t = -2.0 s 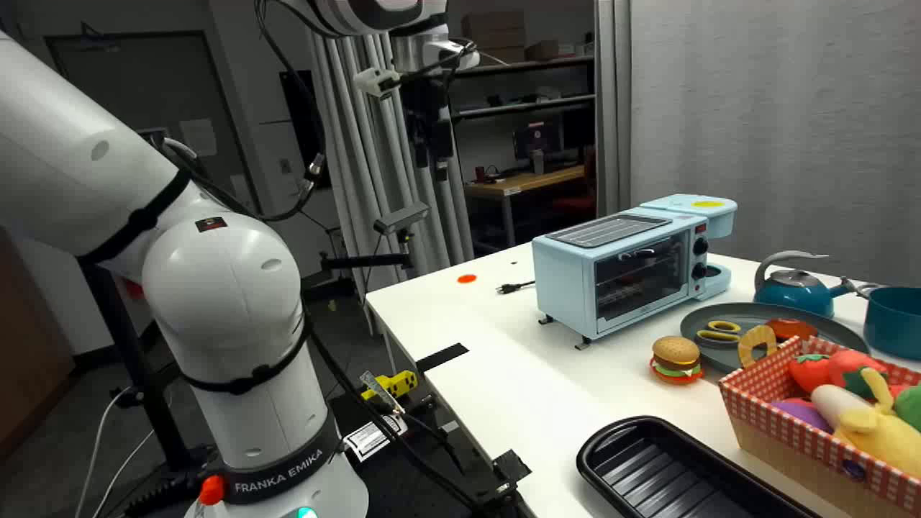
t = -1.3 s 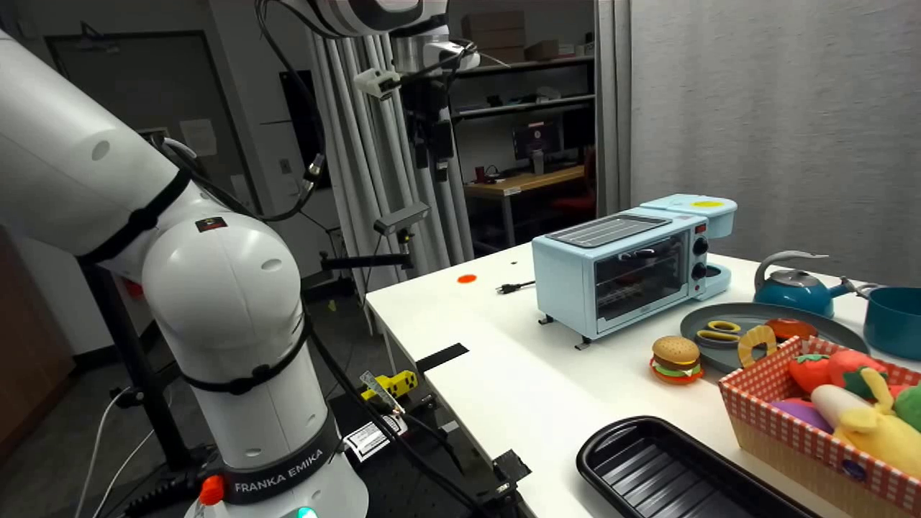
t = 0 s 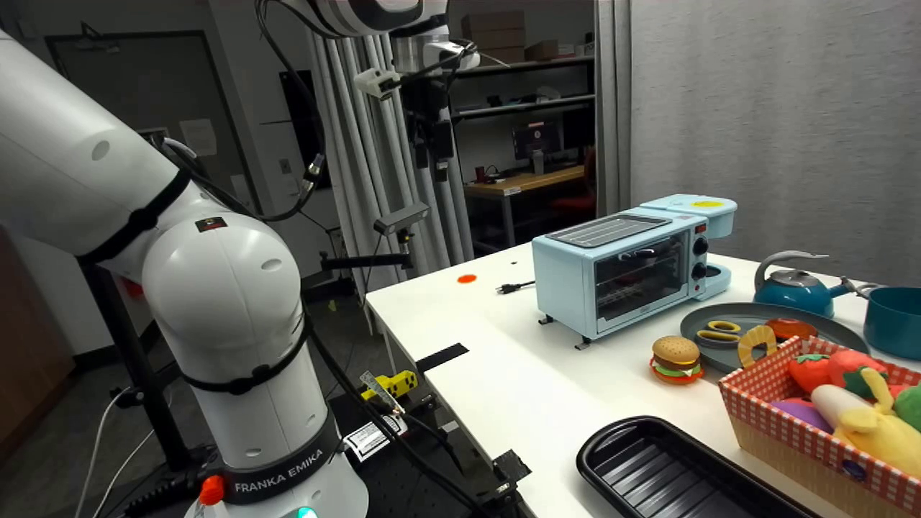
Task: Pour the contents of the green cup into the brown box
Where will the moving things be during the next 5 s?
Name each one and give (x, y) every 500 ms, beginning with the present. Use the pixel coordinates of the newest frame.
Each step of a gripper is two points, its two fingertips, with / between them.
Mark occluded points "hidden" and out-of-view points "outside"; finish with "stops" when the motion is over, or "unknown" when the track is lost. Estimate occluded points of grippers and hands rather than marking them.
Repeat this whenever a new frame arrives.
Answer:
gripper: (442, 179)/(424, 167) (442, 179)/(424, 167) (446, 181)/(428, 170) (478, 178)/(457, 172) (536, 159)/(513, 157) (563, 147)/(537, 148) (563, 149)/(537, 151) (619, 166)/(590, 167) (715, 203)/(674, 202) (765, 254)/(714, 246) (814, 321)/(751, 298)

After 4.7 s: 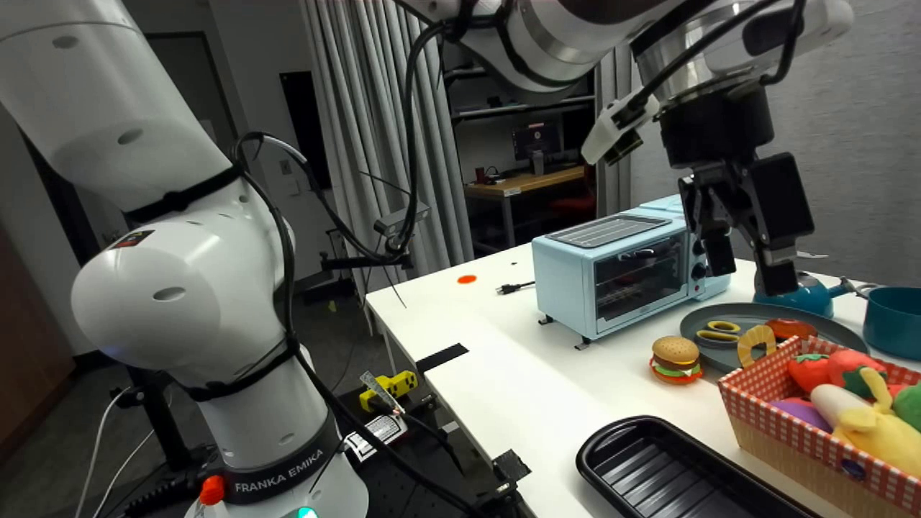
gripper: (782, 288)/(728, 272) (849, 348)/(777, 317) outside/(828, 366) outside/(849, 401) outside/(847, 400) outside/(829, 396) outside/(840, 422) outside/(877, 457) outside/(912, 511) outside outside

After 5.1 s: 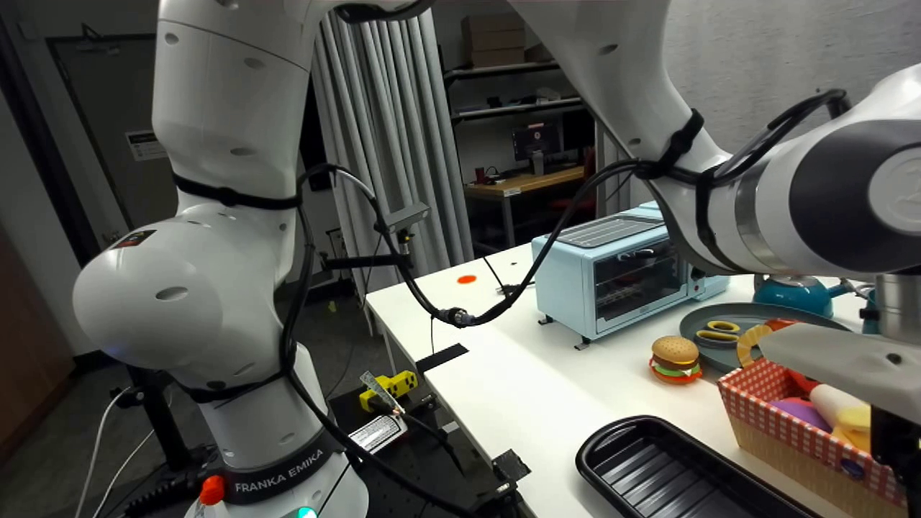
gripper: outside outside/(904, 515) outside outside outside outside outside outside outside outside outside

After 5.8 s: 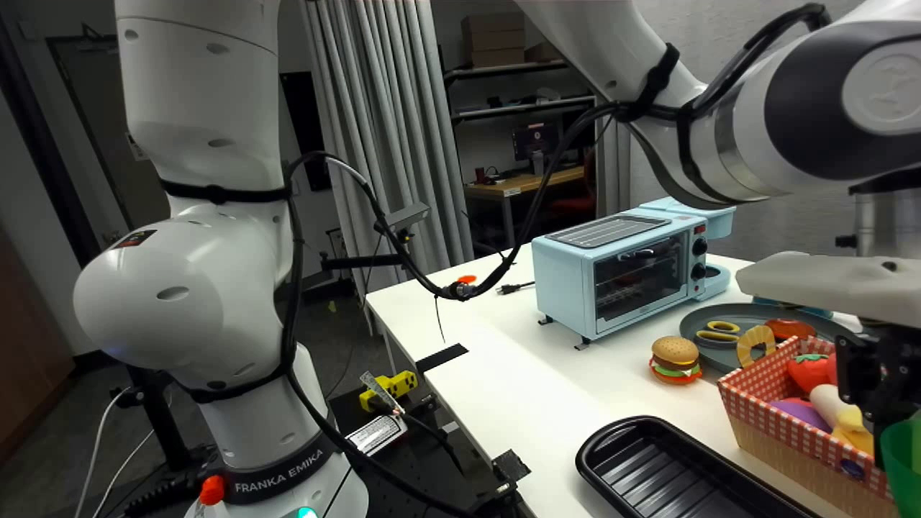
green plastic cup: (918, 472) (886, 399) (835, 325) (823, 288) (866, 288) (892, 263) (914, 242) (913, 241) (913, 241) (915, 245) (915, 212)
gripper: outside/(900, 473) outside/(850, 388) (881, 345)/(799, 320) (860, 303)/(790, 285) (905, 303)/(833, 286) outside/(870, 263) outside/(908, 244) outside/(879, 226) outside/(895, 220) outside/(910, 225) outside/(885, 205)

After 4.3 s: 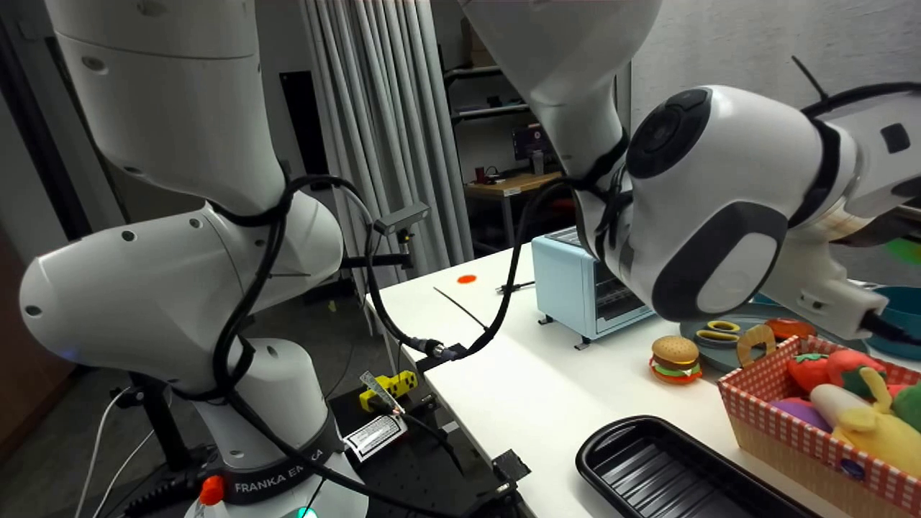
green plastic cup: (914, 243) (915, 243) (915, 176) hidden hidden hidden hidden hidden hidden hidden hidden
yellow toy fries: hidden hidden (849, 399) (860, 395) (871, 391) (877, 389) stops
gripper: outside/(903, 223) outside/(901, 216) outside/(879, 187) outside/(911, 114) outside outside outside outside outside outside outside

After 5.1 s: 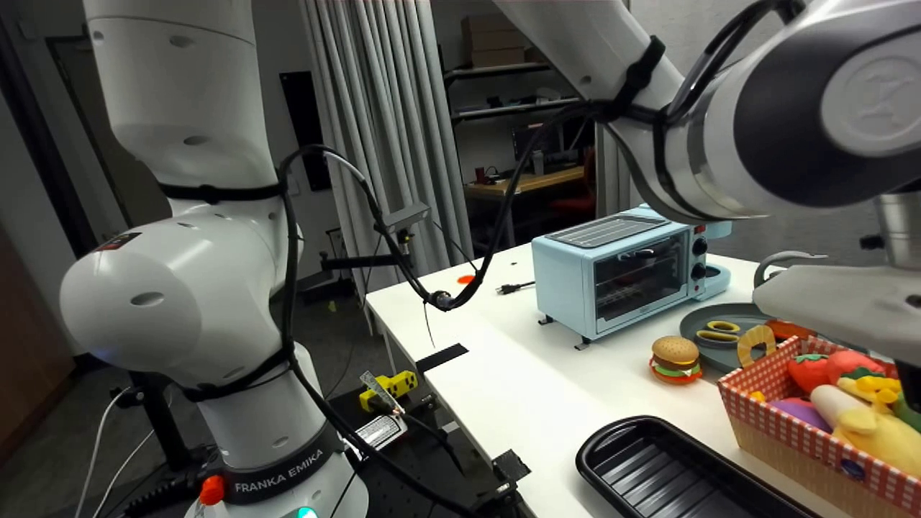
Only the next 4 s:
gripper: outside outside outside outside outside outside/(914, 457) outside/(847, 326) (890, 287)/(789, 264) (874, 259)/(779, 241)

